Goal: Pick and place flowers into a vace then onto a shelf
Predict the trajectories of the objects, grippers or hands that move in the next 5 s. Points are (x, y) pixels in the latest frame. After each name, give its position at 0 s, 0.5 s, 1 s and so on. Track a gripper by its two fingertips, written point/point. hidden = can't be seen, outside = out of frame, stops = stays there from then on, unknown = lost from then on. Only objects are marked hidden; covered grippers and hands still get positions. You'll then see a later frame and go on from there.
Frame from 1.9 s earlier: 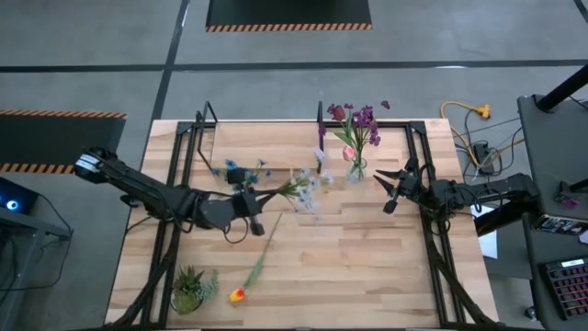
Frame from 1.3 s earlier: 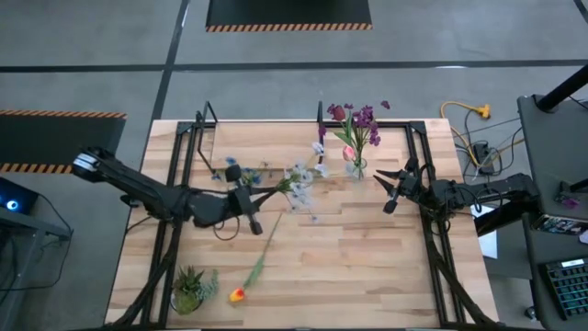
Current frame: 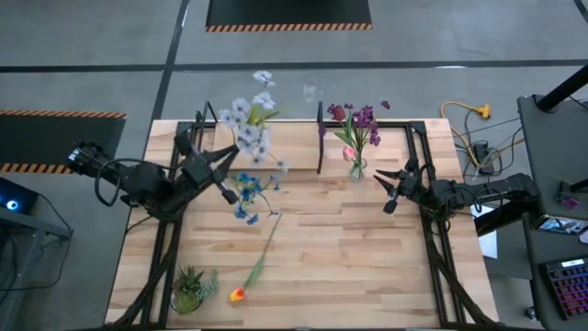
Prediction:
pale blue-white flower bunch: (253, 131) (216, 115) (210, 134) (227, 154) (245, 163) (246, 166) (247, 166) (248, 166) (248, 170) (245, 178) (241, 183)
blue flower bunch: (249, 195) (249, 195) (249, 195) (252, 194) (257, 191) (259, 187) (260, 183) (261, 179) stops
robot's left gripper: (235, 143)/(235, 143) (209, 137)/(209, 137) (221, 160)/(221, 160) (232, 171)/(232, 171) (240, 175)/(240, 175) (245, 179)/(245, 179) (249, 181)/(249, 181) (245, 183)/(245, 183) (244, 182)/(245, 184) (241, 180)/(246, 187) (238, 182)/(243, 190)

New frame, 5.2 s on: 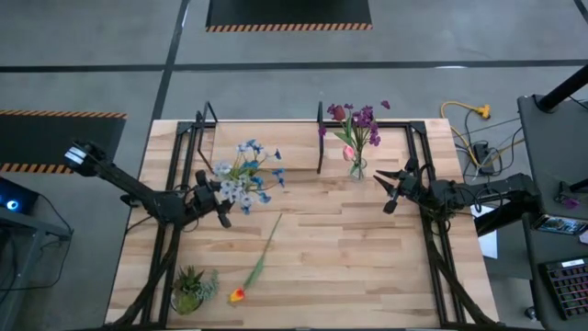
robot's left gripper: (237, 181)/(242, 190) (238, 179)/(247, 196) (231, 180)/(239, 198) (225, 186)/(231, 205) (218, 200)/(226, 212) (224, 230)/(236, 240) (226, 250)/(237, 263) (272, 251)/(267, 274) (273, 243)/(264, 261) (266, 243)/(252, 256) (266, 249)/(249, 255)

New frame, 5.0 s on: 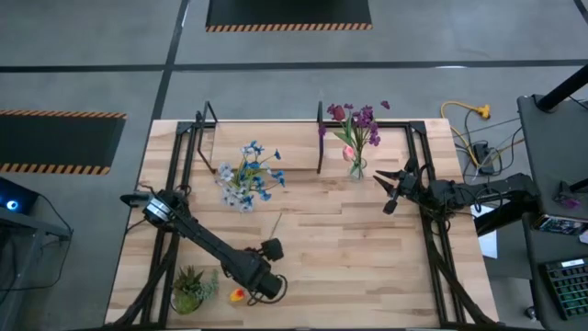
yellow-orange tulip: (255, 267) (255, 267) (266, 269) (277, 272) (297, 270) (326, 255) (338, 229) (347, 221) stops
robot's left gripper: (266, 249)/(249, 255) (268, 259)/(251, 259) (258, 261)/(252, 260) (263, 265)/(263, 265) (302, 270)/(302, 270) (325, 245)/(325, 246) (333, 221)/(333, 221) (346, 213)/(346, 213) stops
robot's right gripper: (374, 175)/(375, 172) (374, 175)/(375, 172) (374, 175)/(375, 172) (374, 175)/(375, 172) (374, 175)/(375, 172) (372, 205)/(371, 195) (386, 218)/(380, 198) (386, 214)/(381, 195) (364, 217)/(358, 196) (349, 226)/(342, 208) (348, 222)/(343, 210)

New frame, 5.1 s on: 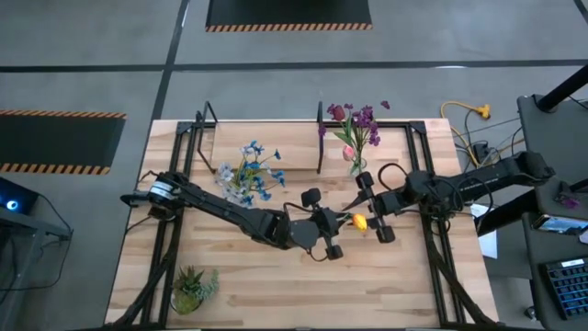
yellow-orange tulip: (349, 220) (349, 219) (351, 216) (365, 209) (367, 208) (367, 205) (367, 202) (368, 202) (371, 201) (377, 192) (378, 173)
robot's left gripper: (348, 212)/(348, 212) (348, 211)/(348, 211) (341, 210)/(343, 217) (306, 215)/(307, 223) (256, 226)/(254, 234) (247, 243)/(243, 250) (230, 273)/(225, 280) (227, 243)/(223, 250) (233, 216)/(232, 220) (236, 205)/(236, 207) (233, 205)/(233, 206)
robot's right gripper: (347, 222)/(342, 211) (345, 216)/(344, 216) (347, 212)/(347, 211) (359, 205)/(359, 205) (361, 205)/(361, 204) (362, 200)/(362, 199) (361, 199)/(361, 199) (361, 199)/(361, 199) (365, 197)/(364, 197) (371, 193)/(371, 192) (373, 162)/(373, 162)

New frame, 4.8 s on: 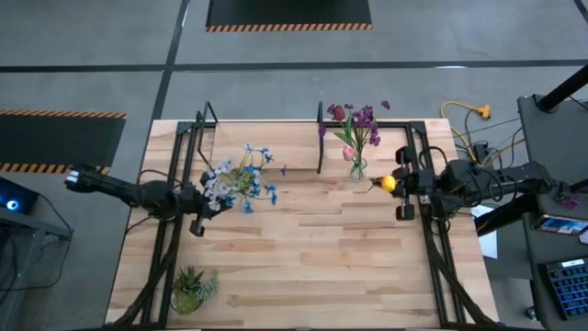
yellow-orange tulip: (380, 185) (374, 154) (365, 147) (360, 147) (355, 146) (349, 155) (346, 162) stops
robot's left gripper: (233, 205)/(233, 207) (233, 205)/(233, 206) (233, 205)/(233, 206) (233, 205)/(233, 206) (233, 205)/(233, 206) (233, 205)/(233, 206) (233, 204)/(233, 206) (233, 204)/(233, 206) (235, 205)/(234, 207) (235, 205)/(235, 207) (235, 215)/(232, 222)
robot's right gripper: (372, 180)/(372, 179) (372, 147)/(372, 147) (364, 139)/(364, 139) (357, 143)/(357, 143) (355, 144)/(356, 141) (358, 148)/(367, 137) (371, 151)/(380, 137) (377, 180)/(378, 165) (375, 197)/(374, 181) (370, 195)/(371, 181) (370, 188)/(373, 174)

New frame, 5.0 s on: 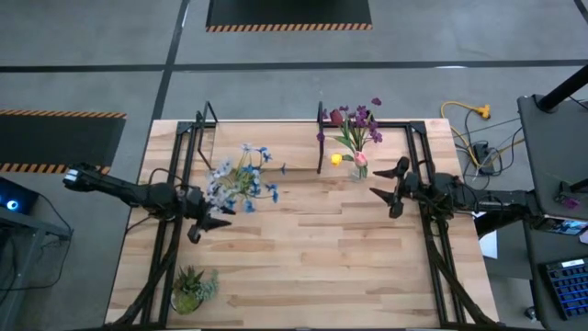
blue flower bunch: (254, 181) (254, 181) (254, 180) (254, 180) (254, 182) (254, 183) (254, 183) (254, 183) (254, 183) (254, 182) (255, 169)
small glass vase: (243, 191) (243, 191) (243, 191) (243, 191) (243, 191) (244, 192) (244, 192) (244, 192) (244, 192) (244, 191) (247, 180)
robot's left gripper: (235, 215)/(232, 222) (231, 212)/(230, 222) (234, 198)/(236, 208) (236, 189)/(240, 199) (240, 188)/(243, 198) (241, 190)/(246, 203) (242, 183)/(248, 199) (242, 181)/(248, 197) (246, 181)/(252, 197) (248, 183)/(253, 194) (251, 176)/(256, 184)
robot's right gripper: (370, 188)/(373, 174) (375, 180)/(378, 166) (380, 175)/(384, 161) stops

